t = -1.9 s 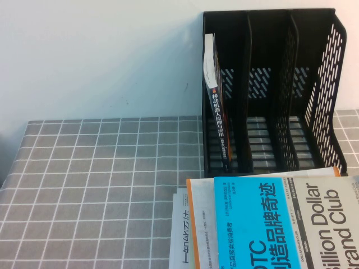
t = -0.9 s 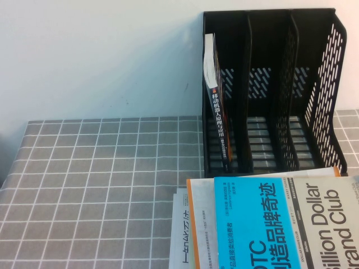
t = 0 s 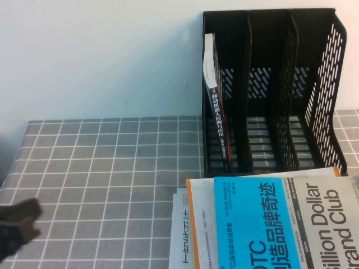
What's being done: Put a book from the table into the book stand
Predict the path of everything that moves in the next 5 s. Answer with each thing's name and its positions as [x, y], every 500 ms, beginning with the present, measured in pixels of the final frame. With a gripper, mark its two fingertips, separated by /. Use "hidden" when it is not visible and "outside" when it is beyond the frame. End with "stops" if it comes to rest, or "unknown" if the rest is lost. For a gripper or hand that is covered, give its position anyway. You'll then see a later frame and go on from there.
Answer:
blue and grey DTC book: [296, 231] [269, 235] [242, 239] [230, 240] [229, 240] [228, 239] [209, 95] [214, 60] [233, 89] [246, 86] [254, 88]
robot's left gripper: [38, 200]/[38, 200] [103, 182]/[103, 182] [138, 208]/[140, 206] [144, 241]/[159, 218] [165, 253]/[175, 235] [168, 238]/[172, 231] [147, 84]/[151, 75] outside [222, 43]/[235, 39] [223, 36]/[235, 30] [250, 55]/[262, 51]
robot's right gripper: outside outside [307, 217]/[307, 217] [302, 224]/[302, 224] [302, 224]/[302, 224] [314, 205]/[314, 205] [341, 179]/[341, 179] [335, 171]/[335, 171] [327, 202]/[327, 202] [324, 215]/[324, 215] [320, 222]/[320, 222]

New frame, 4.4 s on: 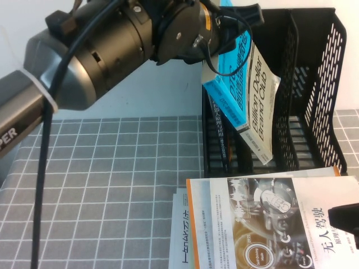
blue and grey DTC book: [244, 85] [252, 88] [260, 90] [266, 92] [261, 93] [269, 96] [273, 96] stops
robot's left gripper: [224, 38]/[236, 33] [247, 54]/[258, 49] [276, 40]/[290, 39] [280, 64]/[293, 63] [259, 56]/[271, 53] [263, 62]/[279, 59] [204, 35]/[205, 35] [138, 74]/[138, 74] [122, 91]/[122, 91] [131, 101]/[131, 101] [54, 128]/[54, 128]
robot's right gripper: [324, 214]/[324, 214] [321, 222]/[321, 222] [313, 220]/[313, 220] [336, 241]/[336, 241] outside outside outside outside outside stops

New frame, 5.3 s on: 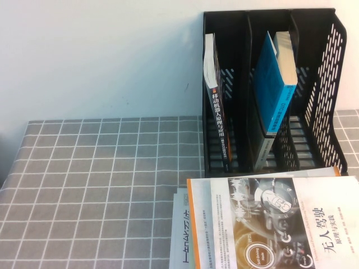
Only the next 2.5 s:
robot's left gripper: [3, 231]/[3, 231] outside outside stops

